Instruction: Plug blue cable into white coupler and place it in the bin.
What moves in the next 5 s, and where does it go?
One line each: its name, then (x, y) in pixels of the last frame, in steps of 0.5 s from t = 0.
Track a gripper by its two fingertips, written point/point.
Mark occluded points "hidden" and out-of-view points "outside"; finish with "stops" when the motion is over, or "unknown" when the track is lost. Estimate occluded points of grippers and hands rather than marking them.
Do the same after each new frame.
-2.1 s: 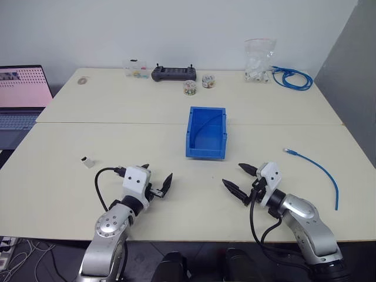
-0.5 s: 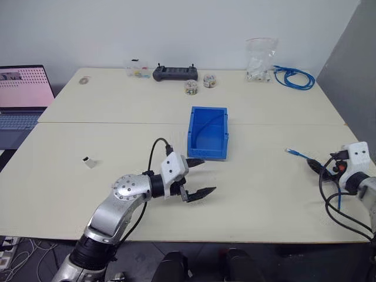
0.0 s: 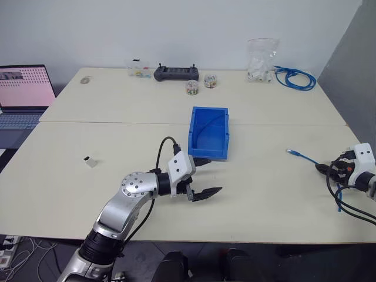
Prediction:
short blue network cable: (322, 169) (315, 170) (268, 190) (225, 188) (222, 189) (222, 189) (224, 190) (237, 176) (255, 148) (267, 125) (268, 119)
left gripper: (211, 160)/(223, 187) (212, 165)/(221, 193) (171, 183)/(180, 209) (156, 184)/(166, 209) (165, 177)/(173, 203) (174, 181)/(179, 199) (181, 189)/(182, 195) (189, 181)/(190, 185) (199, 173)/(200, 176) (206, 169)/(207, 171) (207, 169)/(207, 171)
right gripper: (317, 164)/(315, 165) (315, 167)/(313, 169) (258, 182)/(257, 184) (216, 180)/(215, 183) (220, 184)/(218, 197) (224, 186)/(222, 203) (223, 183)/(221, 202) (220, 188)/(219, 207) (216, 178)/(213, 195) (211, 162)/(207, 173) (209, 161)/(206, 169)

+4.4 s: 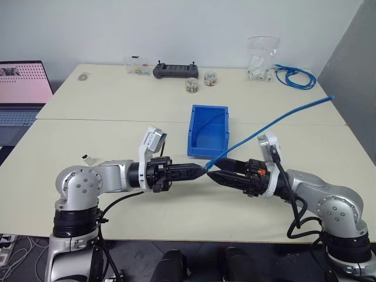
short blue network cable: (267, 126) (268, 120) (269, 115) (268, 112) (262, 116) (255, 120) (247, 122) (243, 124) (242, 124) (243, 127) (244, 135)
white coupler: (88, 162) (88, 162) (88, 162) (88, 162) (88, 162) (88, 162) hidden hidden hidden hidden (129, 159)
left gripper: (206, 169)/(207, 171) (207, 169)/(207, 171) (207, 169)/(208, 170) (206, 169)/(207, 171) (189, 174)/(196, 182) (154, 181)/(172, 194) (104, 167)/(128, 170) (80, 161)/(106, 158) (80, 161)/(99, 156) (96, 160)/(105, 158) (125, 159)/(134, 161)
right gripper: (211, 162)/(207, 173) (209, 161)/(206, 170) (207, 161)/(205, 166) (205, 162)/(204, 165) (205, 159)/(203, 163) (207, 152)/(204, 155) (203, 153)/(200, 156) (201, 154)/(198, 157) (200, 154)/(197, 157) (203, 156)/(200, 159) (209, 160)/(207, 163)

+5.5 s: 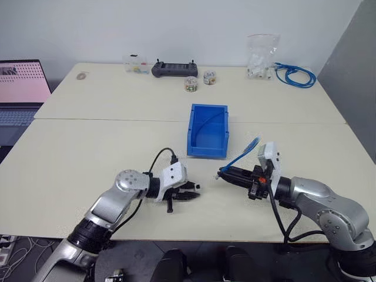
short blue network cable: (241, 156) (211, 176) (208, 180) (206, 188) (205, 199) (197, 200) (197, 201) (204, 163) (213, 82) (183, 128) (188, 130)
white coupler: (197, 189) (197, 190) (197, 190) (199, 190) (199, 192) (199, 193) (199, 194) (201, 193) (200, 123) hidden hidden
left gripper: (197, 186)/(200, 194) (199, 184)/(201, 194) (200, 185)/(201, 195) (200, 185)/(202, 195) (201, 186)/(204, 196) (201, 187)/(203, 198) (201, 188)/(204, 199) (199, 186)/(201, 202) (177, 162)/(186, 186) (174, 151)/(185, 174) (167, 141)/(180, 162)
right gripper: (220, 169)/(217, 173) (201, 177)/(200, 183) (201, 179)/(200, 185) (201, 180)/(200, 186) (201, 183)/(201, 189) (199, 185)/(199, 190) (199, 186)/(199, 191) (201, 180)/(200, 186) (203, 109)/(200, 113) (208, 109)/(202, 123) (216, 99)/(207, 120)

